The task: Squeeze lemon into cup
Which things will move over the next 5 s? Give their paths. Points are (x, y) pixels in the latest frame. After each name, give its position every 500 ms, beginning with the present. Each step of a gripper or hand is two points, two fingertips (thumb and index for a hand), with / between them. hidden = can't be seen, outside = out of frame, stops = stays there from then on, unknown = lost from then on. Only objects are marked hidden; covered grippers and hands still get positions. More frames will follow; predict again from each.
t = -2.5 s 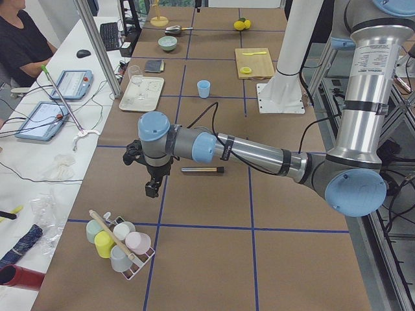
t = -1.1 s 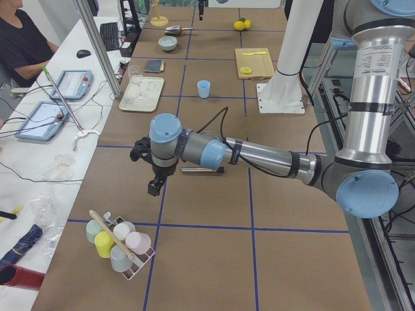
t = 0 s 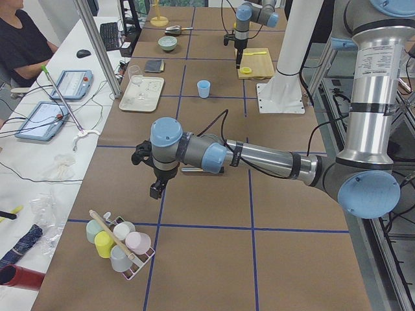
lemon slice: (246, 69) (246, 69) (246, 69) (246, 69) (246, 69) (246, 69) (246, 69) (245, 69) (245, 68) (245, 64) (233, 64)
robot's left gripper: (159, 196)/(172, 178) (162, 196)/(174, 177) (162, 195)/(175, 176) (162, 194)/(175, 175) (164, 194)/(176, 174) (167, 192)/(179, 173) (169, 190)/(181, 171) stops
robot's right gripper: (239, 71)/(241, 64) (244, 74)/(246, 66) (244, 76)/(246, 67) (244, 76)/(246, 68) (246, 77)/(248, 69) (247, 77)/(248, 71) (247, 74)/(248, 70) (247, 71)/(248, 70) (246, 70)/(247, 69) (247, 65)/(247, 64) (239, 60)/(239, 59)

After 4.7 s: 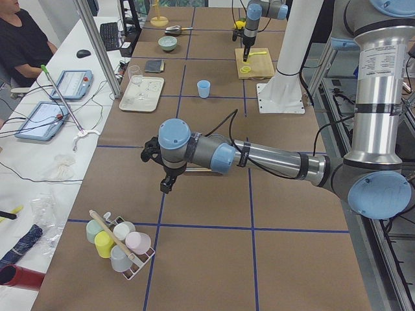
lemon slice: (245, 63) (227, 65) (210, 67) (201, 70) (203, 75) (205, 80) hidden hidden hidden hidden hidden
robot's left gripper: (169, 189)/(181, 170) (169, 189)/(181, 170) (169, 189)/(181, 170) (171, 189)/(182, 170) (171, 189)/(183, 169) (172, 189)/(184, 169) (172, 189)/(184, 170) (172, 189)/(184, 170) (175, 186)/(184, 166) (180, 174)/(184, 156) (185, 173)/(188, 158)
robot's right gripper: (246, 64)/(246, 63) (233, 60)/(233, 59) (209, 62)/(209, 61) (197, 75)/(197, 75) (201, 79)/(202, 79) (205, 82)/(205, 81) (205, 83)/(207, 81) (204, 84)/(208, 80) (202, 77)/(207, 72) (205, 53)/(209, 48) (206, 47)/(209, 41)

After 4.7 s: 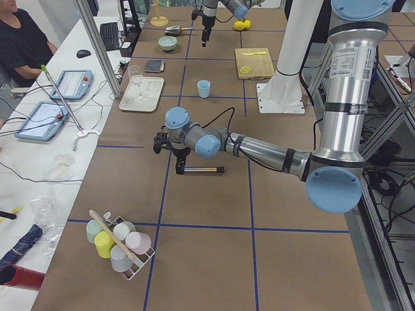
metal muddler with black tip: (202, 170) (202, 170) (202, 166) (201, 163) (199, 149) (197, 117) (194, 85) (192, 61) (193, 65) (195, 68) (196, 71)
robot's left gripper: (182, 173)/(185, 156) (187, 174)/(189, 159) (190, 176)/(193, 163) (192, 174)/(193, 169) (188, 149)/(189, 145) (177, 107)/(178, 102) (184, 67)/(187, 63) (185, 56)/(187, 53) (184, 60)/(186, 57) (189, 63)/(190, 60) (189, 66)/(191, 63)
robot's right gripper: (206, 49)/(209, 44) (206, 47)/(209, 41) (206, 47)/(209, 41) (206, 47)/(209, 41) (206, 47)/(208, 41) (205, 46)/(208, 40) (203, 41)/(206, 34) stops

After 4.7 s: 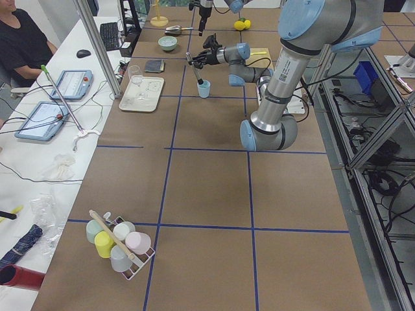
metal muddler with black tip: (195, 69) (197, 72) (198, 76) (199, 75) (196, 76) (190, 80) (188, 93) (195, 122) (202, 152) (205, 166) (205, 168)
person's hand: outside outside outside (51, 43)/(56, 50) (59, 45)/(66, 51) (74, 48)/(81, 52) (83, 49)/(91, 53) (83, 50)/(91, 53) (83, 50)/(91, 53) (72, 51)/(79, 54) (53, 53)/(57, 56)
robot's left gripper: (189, 64)/(191, 61) (190, 67)/(192, 64) (192, 71)/(194, 68) (193, 72)/(195, 69) (196, 52)/(198, 49) (191, 57)/(193, 54) (172, 90)/(175, 87) (166, 132)/(168, 128) (191, 162)/(192, 158) (194, 172)/(194, 168) (194, 172)/(195, 167)
robot's right gripper: (202, 39)/(205, 32) (203, 39)/(205, 32) (203, 39)/(205, 33) (203, 39)/(205, 33) (203, 39)/(205, 33) (202, 39)/(205, 32) (202, 37)/(204, 30) (202, 28)/(202, 21) (202, 24)/(202, 18) stops

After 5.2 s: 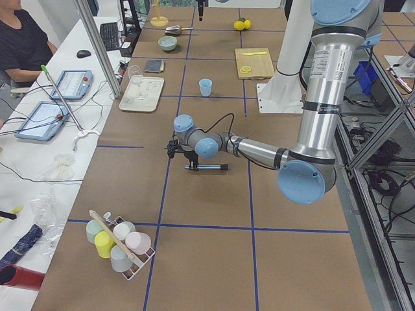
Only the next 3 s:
robot's left gripper: (196, 171)/(197, 166) (195, 169)/(197, 161) (188, 169)/(194, 153) (169, 212)/(178, 193) (178, 232)/(185, 208) (180, 230)/(187, 207) (184, 218)/(189, 195)
robot's right gripper: (203, 24)/(203, 18) (203, 24)/(203, 18) (203, 23)/(202, 17) (203, 19)/(203, 14) (204, 14)/(203, 9) stops

